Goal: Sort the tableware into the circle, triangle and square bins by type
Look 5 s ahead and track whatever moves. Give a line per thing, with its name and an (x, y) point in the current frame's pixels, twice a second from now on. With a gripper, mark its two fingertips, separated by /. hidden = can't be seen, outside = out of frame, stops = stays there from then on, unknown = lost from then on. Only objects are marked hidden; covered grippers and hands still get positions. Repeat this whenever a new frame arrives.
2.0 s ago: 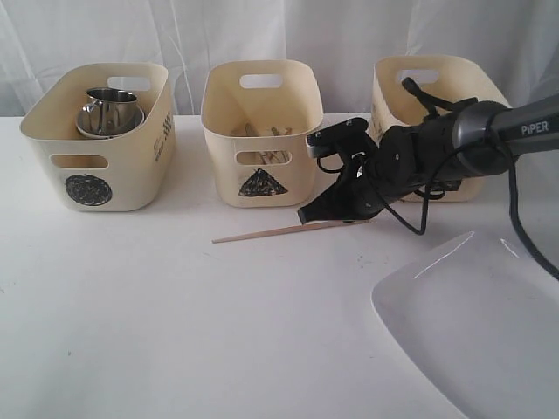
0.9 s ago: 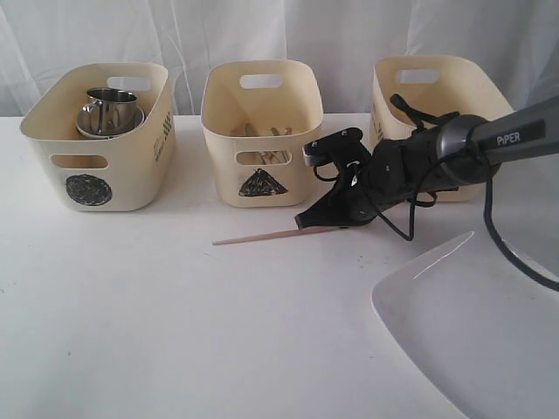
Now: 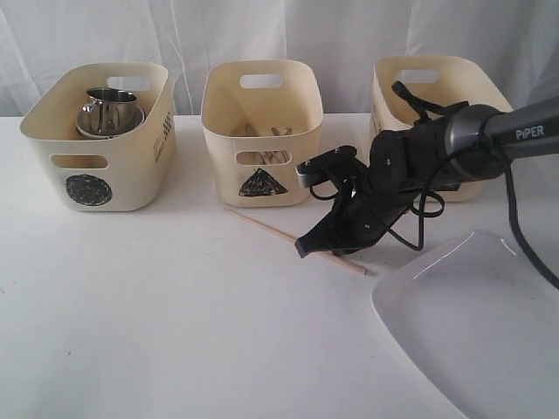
wooden chopstick: (295, 240) (282, 254) (273, 262) (271, 264) (271, 264) (271, 265) (265, 268) (239, 254) (215, 208) (219, 91) (226, 47)
robot's right gripper: (335, 253)/(335, 253) (329, 277)/(329, 277) (320, 260)/(321, 259) (285, 269)/(306, 236) (287, 310)/(304, 277) (283, 314)/(307, 285) (289, 326)/(308, 304) (293, 313)/(297, 309) (262, 260)/(267, 256) (223, 136)/(229, 133) (242, 80)/(247, 78)

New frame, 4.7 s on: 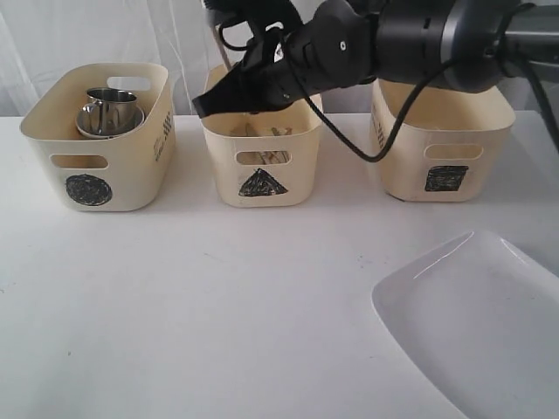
wooden chopstick: (220, 44) (230, 49) (236, 52) (274, 150) stops
robot's right gripper: (234, 96)/(239, 94) (241, 95)/(245, 93) (249, 102)/(258, 99) (245, 102)/(273, 92) (293, 89)/(326, 77) (431, 236)/(476, 241) outside outside outside outside outside

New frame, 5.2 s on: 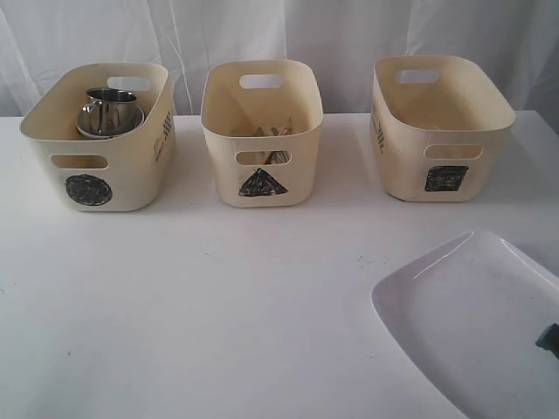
white square plate: (493, 330) (493, 330) (479, 326) (465, 323) (464, 325) (460, 329) (464, 318) (466, 313) (466, 310) (443, 336) (436, 337)
robot's right gripper: outside (550, 385)/outside (542, 373)/outside (553, 376)/outside outside outside outside outside outside outside (548, 359)/(551, 360)

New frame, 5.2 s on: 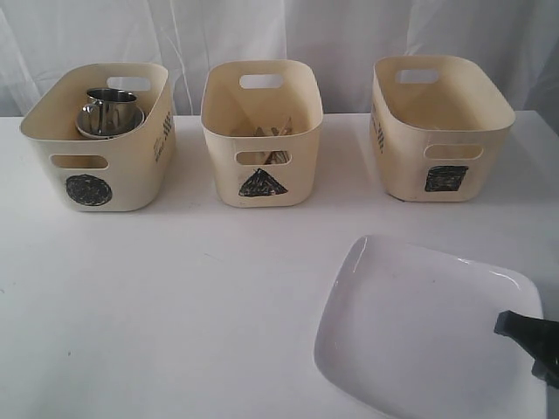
white square plate: (434, 336) (435, 335) (437, 335) (438, 334) (429, 333) (420, 332) (412, 325) (410, 315) (425, 284) (429, 253) (435, 190)
robot's right gripper: (543, 364)/(546, 365) (540, 363)/(542, 364) (524, 365)/outside (520, 362)/outside (514, 362)/outside (490, 356)/(536, 380) (506, 360)/(515, 365) (518, 321)/(521, 322) (526, 254)/(529, 256) (526, 251)/(530, 253) (539, 129)/(543, 131)

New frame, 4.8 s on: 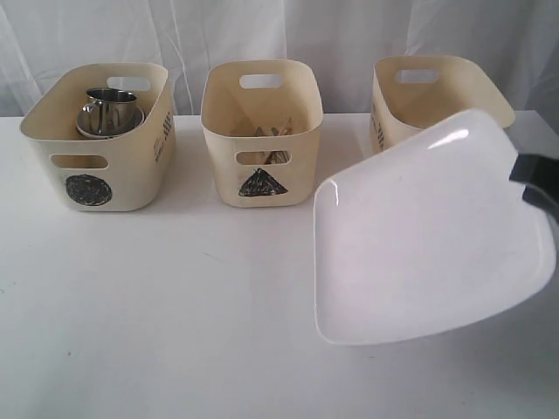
white square plate: (431, 234) (441, 123) (445, 22) (468, 1) (483, 6) (484, 36) (470, 87) (460, 109) stops
robot's right gripper: (532, 194)/(535, 195) (537, 54)/(541, 55) outside outside outside outside (526, 23)/(529, 23) (506, 6)/(530, 8) outside outside outside

